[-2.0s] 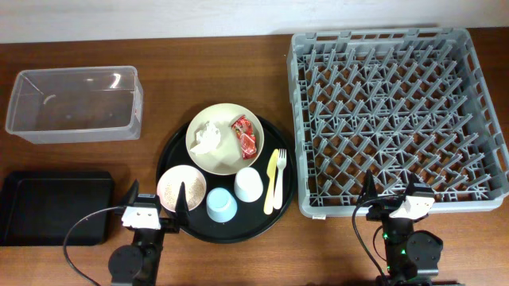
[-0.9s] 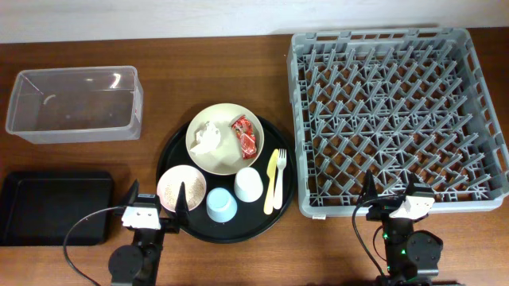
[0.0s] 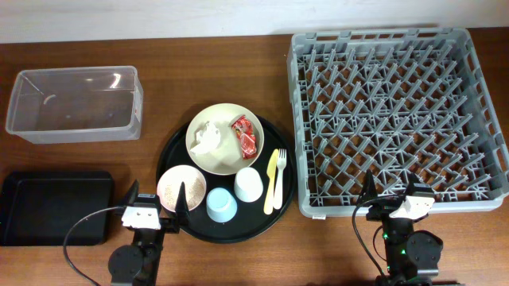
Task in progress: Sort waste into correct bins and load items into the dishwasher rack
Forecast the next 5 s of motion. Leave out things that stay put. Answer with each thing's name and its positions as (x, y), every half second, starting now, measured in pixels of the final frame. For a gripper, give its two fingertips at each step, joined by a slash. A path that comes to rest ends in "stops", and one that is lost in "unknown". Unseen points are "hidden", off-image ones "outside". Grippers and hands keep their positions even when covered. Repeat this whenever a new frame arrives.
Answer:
robot's left gripper: (138, 181)/(181, 183) (138, 181)/(181, 183) (138, 181)/(181, 183) (138, 181)/(181, 183) (138, 181)/(181, 183) (138, 181)/(181, 183) (138, 181)/(181, 183) (130, 176)/(178, 183) (130, 152)/(176, 156) (182, 134)/(206, 136) (206, 143)/(220, 146)
robot's right gripper: (371, 171)/(412, 175) (371, 171)/(412, 175) (339, 184)/(376, 170) (348, 137)/(384, 132) (281, 156)/(316, 144) (234, 170)/(267, 153) (249, 163)/(285, 149) (250, 159)/(287, 144) stops

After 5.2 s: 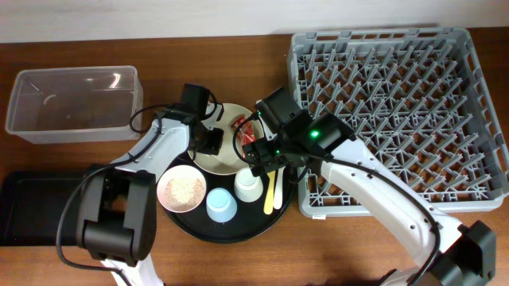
red wrapper: (245, 137) (245, 137) (245, 137) (245, 137) (245, 137) (246, 137) (244, 139) (219, 136) (165, 121) (110, 106) (109, 106)
robot's left gripper: (211, 142)/(212, 143) (129, 88)/(129, 88) (85, 105)/(85, 105) (56, 92)/(84, 81) (197, 100)/(221, 99) (228, 127)/(251, 126) (231, 131)/(251, 130) (232, 111)/(239, 110) (110, 88)/(115, 85) (96, 93)/(101, 91) (87, 96)/(119, 85)

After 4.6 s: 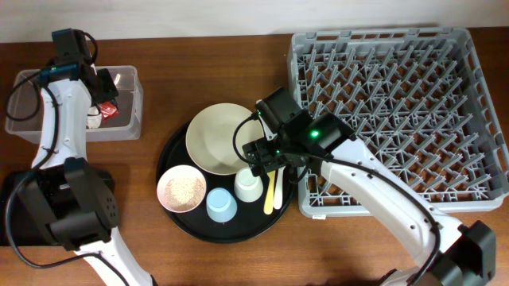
pink bowl: (181, 188) (181, 188) (181, 188) (181, 188) (181, 188) (181, 188) (181, 188) (181, 188) (181, 187) (178, 184) (118, 175)
rice: (184, 191) (184, 191) (184, 191) (184, 191) (184, 191) (184, 191) (184, 191) (184, 191) (182, 189) (180, 186) (120, 178)
robot's left gripper: (96, 94)/(101, 92) (80, 89)/(115, 76) (99, 126)/(114, 120) (184, 167)/(200, 168) (198, 187)/(213, 187) (202, 186)/(210, 186) (200, 180)/(205, 180) (199, 185)/(207, 185) (203, 187)/(203, 187) (202, 184)/(202, 184) (177, 153)/(177, 153)

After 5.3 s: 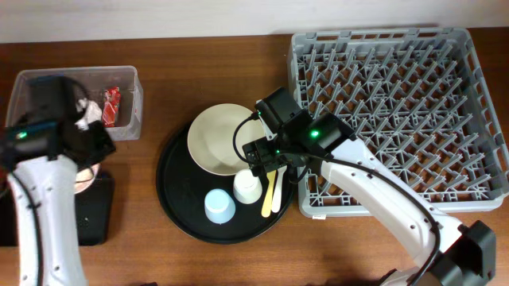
pink bowl: (73, 169) (49, 189) (49, 194) (48, 192) (52, 194) (45, 187) (50, 177) (75, 165) (107, 154) (134, 164) (161, 174)
rice: (76, 173) (51, 194) (52, 205) (57, 209) (68, 214) stops
robot's left gripper: (101, 151)/(101, 151) (57, 173)/(57, 173) (65, 172)/(65, 172) (54, 175)/(54, 175) (64, 176)/(64, 176) (51, 188)/(51, 188) (56, 181)/(57, 181) (75, 147)/(75, 147) (134, 146)/(134, 146) (200, 176)/(200, 176) (194, 179)/(211, 180)

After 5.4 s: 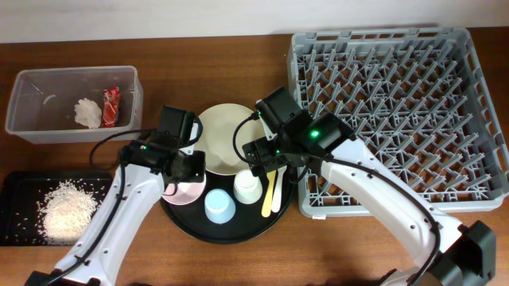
cream plate: (227, 139) (227, 139) (227, 139) (227, 139) (227, 139) (227, 139) (227, 139) (222, 137) (272, 75) (423, 37) (479, 35)
robot's left gripper: (190, 166)/(192, 166) (187, 184)/(187, 184) (184, 201)/(184, 201) (93, 135)/(140, 121) (72, 141)/(118, 123) stops
robot's right gripper: (250, 158)/(287, 143) (250, 158)/(287, 143) (250, 158)/(287, 143) (250, 158)/(287, 143) (256, 138)/(292, 127) (245, 121)/(271, 109) (245, 127)/(262, 118) (253, 120)/(253, 120) (262, 62)/(263, 62) outside (504, 37)/(504, 37)

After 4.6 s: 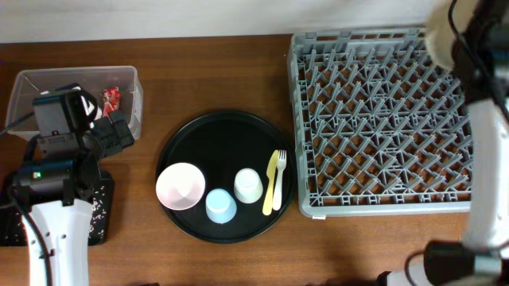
cream plate: (461, 33) (484, 36) (447, 56) (414, 59) (387, 65) (369, 75) (359, 81) stops
robot's right gripper: outside (497, 37)/(497, 37) (454, 45)/(454, 45) (398, 55)/(399, 55) (334, 82)/(355, 68) (373, 95)/(378, 94) (320, 202)/(320, 202) (298, 170)/(315, 166) (306, 162)/(311, 162) (292, 115)/(326, 111) (233, 175)/(265, 160)

